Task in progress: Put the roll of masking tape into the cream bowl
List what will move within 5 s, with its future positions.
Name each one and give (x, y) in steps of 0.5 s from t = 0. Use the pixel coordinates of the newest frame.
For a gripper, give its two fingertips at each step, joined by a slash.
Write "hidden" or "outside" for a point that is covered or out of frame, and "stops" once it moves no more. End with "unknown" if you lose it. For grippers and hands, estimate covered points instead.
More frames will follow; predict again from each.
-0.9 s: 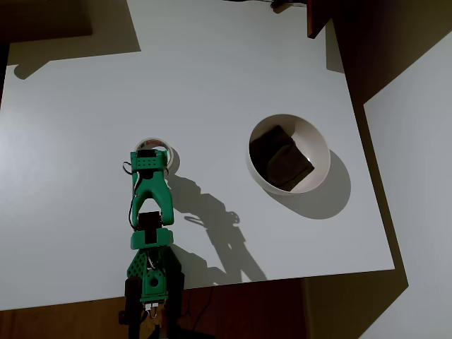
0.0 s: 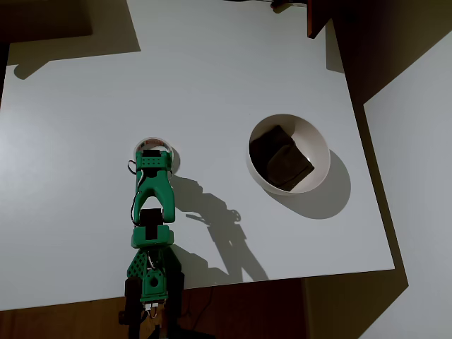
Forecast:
roll of masking tape: (154, 155) (153, 157) (155, 143) (191, 136) (258, 128) (286, 137) (304, 150) (292, 154) (284, 159) stops
gripper: (154, 176)/(154, 173) (152, 175)/(153, 173) (151, 160)/(152, 157) (188, 153)/(189, 151) (245, 141)/(247, 138) (282, 148)/(284, 146) (292, 161)/(294, 159) (287, 156)/(299, 148) (286, 156)/(288, 155) (247, 125)/(247, 125) (163, 133)/(163, 133)

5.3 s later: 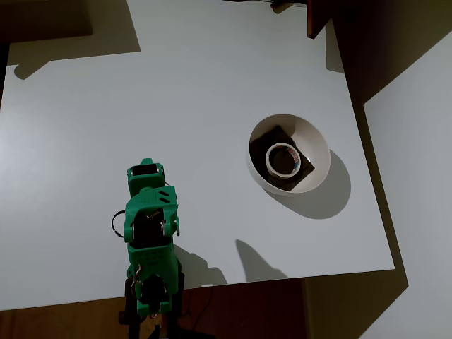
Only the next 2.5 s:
gripper: (149, 159)/(149, 159) (146, 177)/(146, 177) (147, 191)/(147, 191) (149, 202)/(149, 202) stops

